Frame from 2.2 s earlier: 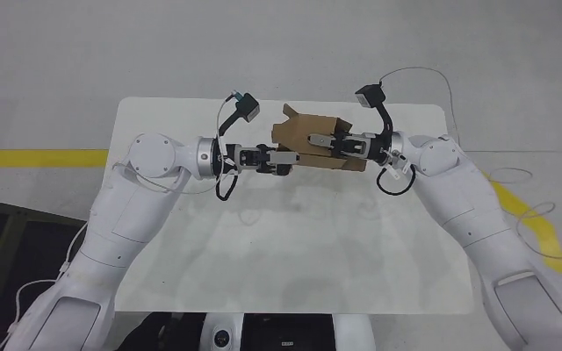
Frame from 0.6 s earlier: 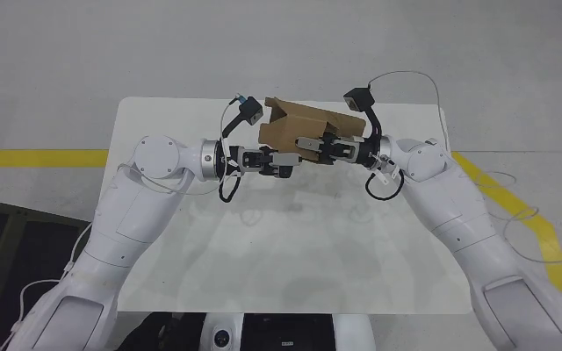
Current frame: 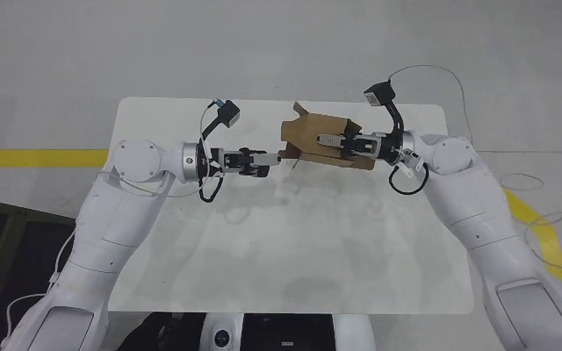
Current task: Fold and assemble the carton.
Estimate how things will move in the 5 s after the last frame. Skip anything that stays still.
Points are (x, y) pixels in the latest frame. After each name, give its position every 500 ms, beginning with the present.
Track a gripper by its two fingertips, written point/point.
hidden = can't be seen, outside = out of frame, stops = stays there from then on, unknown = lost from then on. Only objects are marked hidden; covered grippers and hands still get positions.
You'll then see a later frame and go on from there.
brown cardboard carton: (324, 140) (328, 154) (327, 161) (321, 161) (322, 156) (326, 147) (323, 149) (318, 159) (318, 159) (319, 179) (319, 178)
robot's left gripper: (269, 164)/(278, 159) (253, 177)/(275, 180) (256, 173)/(280, 173) (268, 169)/(291, 170) (269, 164)/(291, 164) (270, 175)/(292, 177) (266, 167)/(288, 168) (273, 169)/(294, 171) (276, 171)/(297, 174) (259, 160)/(281, 160) (259, 161)/(280, 160)
robot's right gripper: (317, 138)/(317, 138) (321, 151)/(321, 151) (322, 158)/(321, 158) (312, 163)/(312, 163) (307, 169)/(306, 169) (320, 147)/(320, 147) (314, 154)/(314, 153) (310, 162)/(310, 162) (309, 163)/(309, 163) (313, 184)/(313, 184) (312, 186)/(312, 186)

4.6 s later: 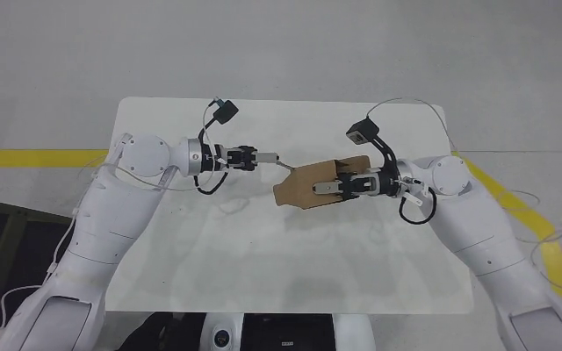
brown cardboard carton: (319, 183) (319, 177) (316, 175) (317, 172) (322, 166) (326, 162) (325, 162) (320, 162) stops
robot's left gripper: (255, 158)/(277, 157) (262, 164)/(282, 163) (271, 170)/(291, 171) (272, 168)/(292, 169) (258, 151)/(276, 150) (265, 162)/(291, 167) (260, 164)/(285, 165) (265, 163)/(288, 163) (271, 163)/(292, 162) (275, 163)/(295, 162) (277, 162)/(296, 161)
robot's right gripper: (312, 189)/(312, 189) (313, 183)/(312, 183) (308, 180)/(308, 180) (305, 182)/(305, 181) (319, 168)/(319, 168) (318, 164)/(318, 164) (316, 165)/(316, 165) (307, 166)/(307, 166) (301, 167)/(301, 167) stops

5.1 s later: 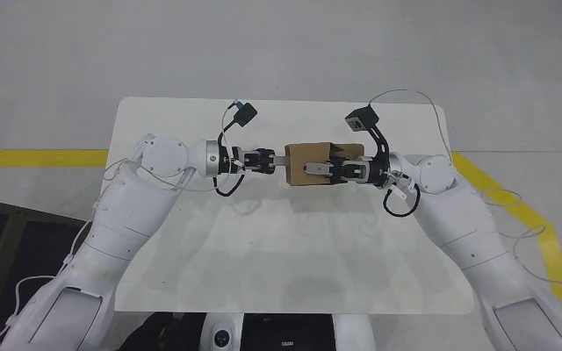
brown cardboard carton: (316, 164) (314, 162) (313, 162) (308, 174) (303, 186) (298, 196) stops
robot's left gripper: (275, 161)/(295, 161) (279, 165)/(295, 166) (282, 164)/(297, 163) (275, 160)/(293, 162) (270, 148)/(293, 177) (261, 162)/(286, 203) (251, 178)/(275, 226) (244, 173)/(266, 224) (242, 172)/(264, 223) (252, 179)/(268, 232) (270, 175)/(290, 226)
robot's right gripper: (303, 168)/(303, 168) (303, 166)/(303, 165) (302, 166)/(302, 166) (308, 173)/(308, 173) (293, 196)/(293, 196) (281, 198)/(282, 199) (294, 188)/(297, 194) (312, 188)/(312, 189) (325, 193)/(325, 181) (332, 193)/(328, 183) (332, 201)/(333, 189)

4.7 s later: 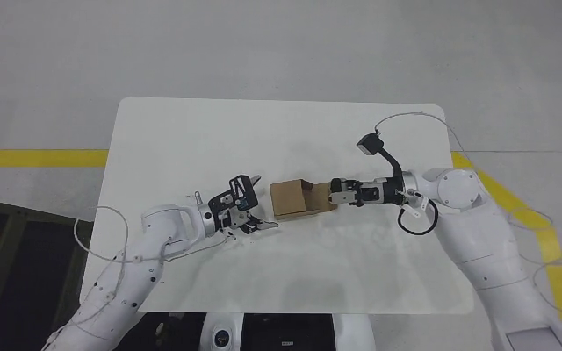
robot's left gripper: (259, 177)/(277, 229) (273, 175)/(292, 225) (267, 168)/(286, 217) (271, 167)/(289, 217) (278, 168)/(295, 217) (284, 169)/(299, 219) (286, 170)/(300, 221) (282, 169)/(298, 218) (284, 169)/(300, 218) (285, 170)/(300, 219) (287, 172)/(302, 222)
robot's right gripper: (332, 200)/(327, 190) (330, 198)/(333, 187) (321, 217)/(321, 217) (314, 221)/(314, 221) (314, 233)/(314, 233) (307, 211)/(308, 211) (298, 206)/(298, 206) (315, 205)/(315, 205) (312, 201)/(312, 201) (300, 204)/(300, 204) (295, 203)/(295, 203)

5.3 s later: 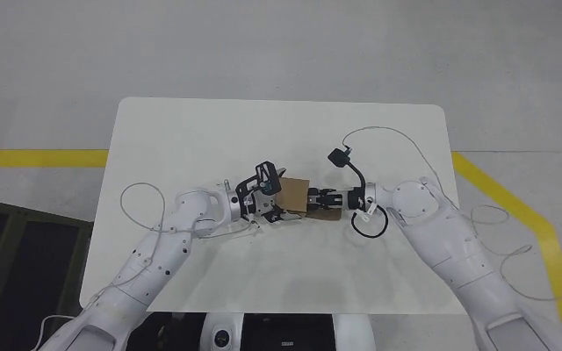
robot's right gripper: (302, 199)/(302, 199) (334, 202)/(341, 201) (329, 212)/(339, 211) (318, 204)/(327, 203) (312, 194)/(319, 192) (314, 194)/(317, 195) (314, 196)/(317, 196) (311, 199)/(314, 199) (310, 200)/(312, 199) (304, 198)/(307, 197) (304, 195)/(307, 194)

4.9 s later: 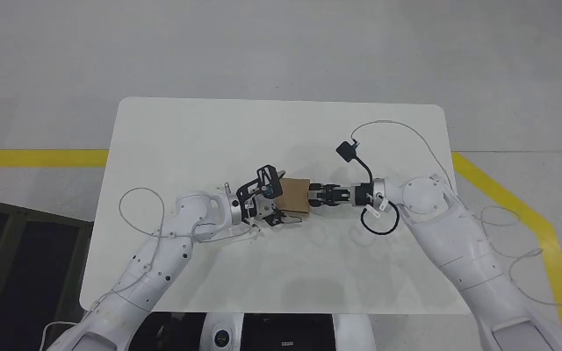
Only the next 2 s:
robot's left gripper: (285, 175)/(301, 225) (277, 168)/(295, 216) (251, 148)/(276, 193) (218, 119)/(245, 161) (207, 95)/(235, 137)
robot's right gripper: (302, 194)/(306, 194) (314, 192)/(319, 191) (330, 174)/(337, 166) (362, 143)/(381, 119) (380, 114)/(413, 82)

